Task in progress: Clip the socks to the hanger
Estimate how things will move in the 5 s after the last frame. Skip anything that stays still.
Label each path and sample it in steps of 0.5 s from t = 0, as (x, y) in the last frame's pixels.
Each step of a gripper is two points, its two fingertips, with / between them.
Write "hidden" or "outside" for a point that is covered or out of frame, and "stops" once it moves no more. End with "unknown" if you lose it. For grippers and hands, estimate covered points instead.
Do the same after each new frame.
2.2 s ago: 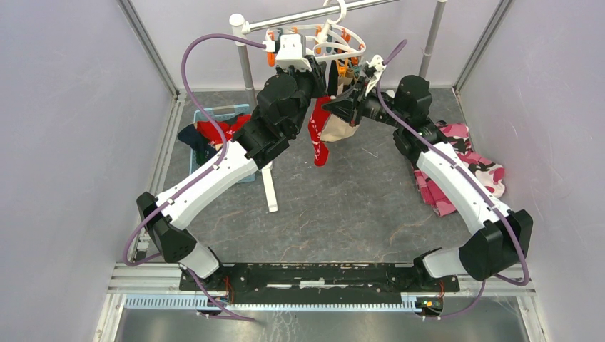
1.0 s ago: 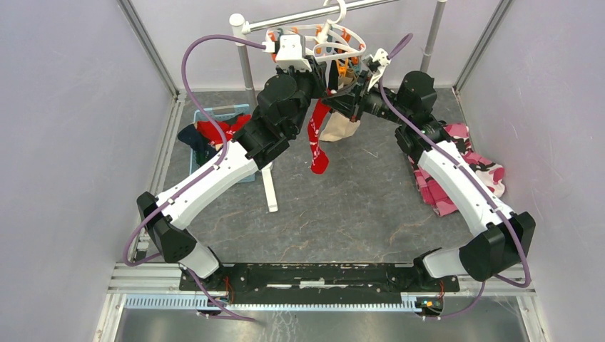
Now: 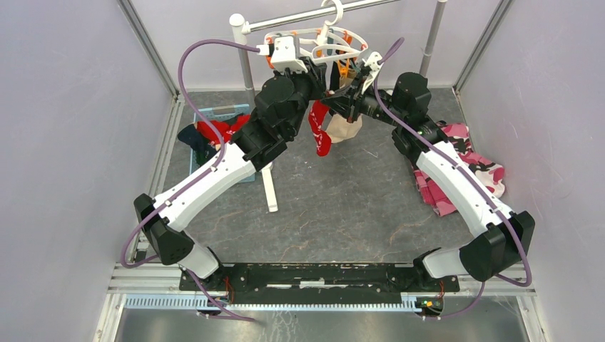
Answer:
red patterned sock: (320, 127) (318, 128) (316, 128) (313, 126) (313, 124) (314, 123) (314, 122) (316, 119) (330, 114) (318, 113) (319, 111)
robot's left gripper: (316, 64)/(322, 63) (316, 65)/(322, 64) (315, 65)/(321, 64) (315, 65)/(321, 64) (314, 62)/(320, 61) (313, 63)/(319, 61) (312, 63)/(321, 62) (304, 65)/(327, 61) (293, 78)/(321, 75) (277, 122)/(304, 132) (244, 161)/(265, 161)
robot's right gripper: (323, 97)/(323, 97) (322, 97)/(322, 97) (319, 98)/(319, 98) (319, 93)/(319, 93) (320, 89)/(320, 89) (319, 90)/(319, 90) (320, 90)/(320, 90) (319, 90)/(320, 89) (315, 109)/(327, 92) (333, 151)/(341, 123) (353, 174)/(358, 147)

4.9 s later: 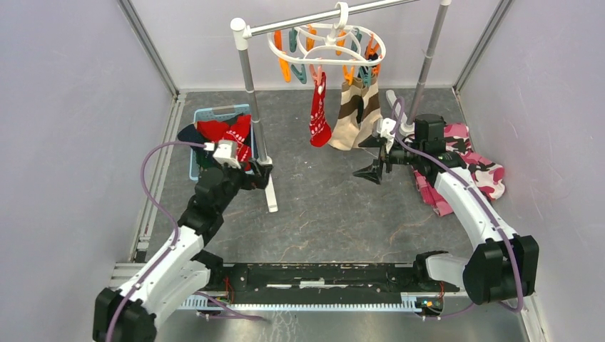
red patterned sock: (320, 111) (312, 104) (315, 108) (316, 105) (315, 104) (314, 103) (313, 102) stops
red patterned sock: (238, 129) (238, 129) (238, 129) (238, 139) (235, 140) (237, 143) (243, 148) (273, 167) (319, 196) (333, 199) (338, 192)
robot's left gripper: (248, 162)/(271, 165) (236, 146)/(251, 139) (225, 150)/(239, 143) (220, 137)/(232, 130) (230, 142)/(230, 142) (218, 114)/(218, 114) (230, 132)/(230, 132) (291, 183)/(291, 183) (325, 197)/(325, 197) (326, 193)/(326, 193) (313, 179)/(317, 183)
robot's right gripper: (353, 173)/(358, 146) (354, 178)/(356, 153) (355, 181)/(356, 156) (355, 182)/(356, 157) (356, 183)/(356, 158) (356, 185)/(355, 161) (356, 189)/(353, 163) (356, 198)/(349, 171) (353, 201)/(345, 175) (342, 203)/(335, 189) (340, 181)/(340, 181)

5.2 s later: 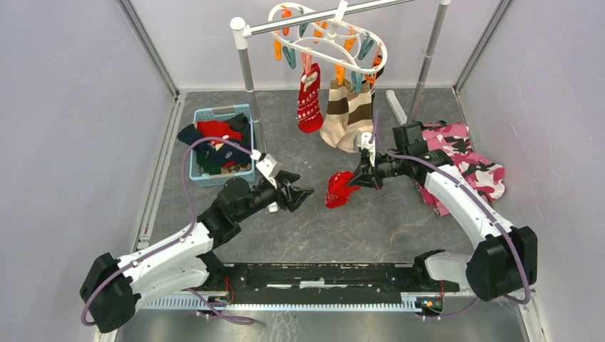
red patterned sock: (340, 189) (350, 188) (348, 186) (348, 186) (348, 187) (344, 192) (344, 203) (347, 205) (350, 206) stops
robot's left gripper: (301, 176)/(313, 188) (326, 204)/(333, 225) (341, 194)/(346, 216) (350, 185)/(353, 199) (350, 191)/(350, 191) (337, 197)/(337, 197) (338, 201)/(338, 201) (342, 199)/(342, 199) (337, 190)/(340, 196) (297, 150)/(312, 166) (284, 128)/(304, 140)
robot's right gripper: (347, 182)/(347, 182) (361, 183)/(361, 183) (357, 184)/(357, 184) (356, 184)/(356, 184) (355, 185)/(357, 185) (364, 195)/(365, 173) (362, 208)/(356, 180) (350, 200)/(347, 185) (348, 191)/(348, 191) (356, 190)/(356, 190) (359, 185)/(359, 185)

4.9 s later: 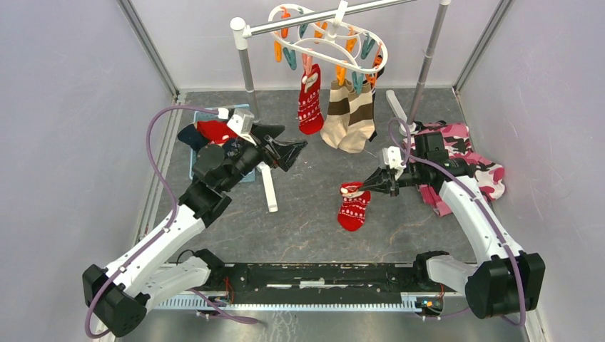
red patterned sock: (310, 101) (311, 101) (311, 101) (310, 100) (323, 107) (335, 113) (335, 113) (330, 112) (322, 112) (321, 112) (316, 110)
red patterned sock: (354, 206) (356, 199) (342, 177) (331, 149) (362, 134) (383, 127) (379, 127) (376, 128) (376, 128) (369, 136) (350, 143)
robot's left gripper: (285, 127)/(305, 140) (281, 144)/(302, 156) (268, 145)/(291, 157) (260, 148)/(283, 158) (269, 146)/(291, 158) (304, 127)/(317, 137) (316, 131)/(328, 142) (325, 112)/(346, 115) (303, 102)/(325, 102) (280, 88)/(304, 88) (269, 79)/(292, 78)
robot's right gripper: (358, 187)/(358, 187) (361, 177)/(361, 177) (339, 149)/(339, 149) (332, 125)/(332, 125) (384, 104)/(384, 104) (389, 103)/(389, 103) (385, 104)/(385, 104) (383, 105)/(383, 105) (382, 105)/(382, 105) (383, 113)/(383, 113) (348, 122)/(348, 122)

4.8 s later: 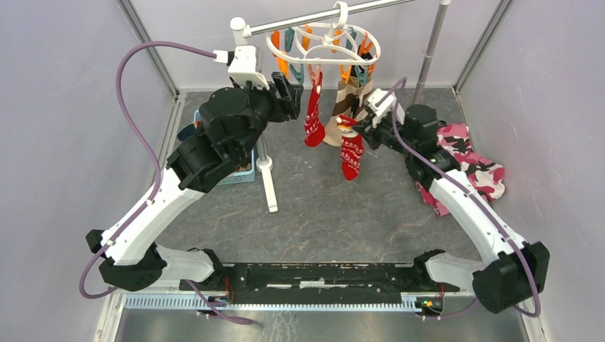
red patterned sock: (351, 148) (349, 131) (344, 134) (346, 132) (347, 132) (349, 131) (350, 130) (351, 129) (351, 130) (334, 134) (306, 140)
robot's left gripper: (277, 85)/(301, 86) (280, 76)/(302, 76) (288, 80)/(309, 80) (287, 76)/(305, 76) (286, 68)/(302, 68) (289, 64)/(305, 64) (291, 61)/(307, 61) (291, 60)/(300, 60) (295, 58)/(297, 58) (300, 59)/(303, 59) (303, 59)/(305, 59)
robot's right gripper: (354, 125)/(354, 125) (352, 111)/(352, 111) (352, 109)/(352, 109) (352, 108)/(352, 108) (354, 107)/(354, 107) (356, 106)/(356, 106) (358, 106)/(358, 106) (359, 104)/(359, 104) (359, 104)/(359, 104) (348, 113)/(348, 113) (306, 113)/(306, 113)

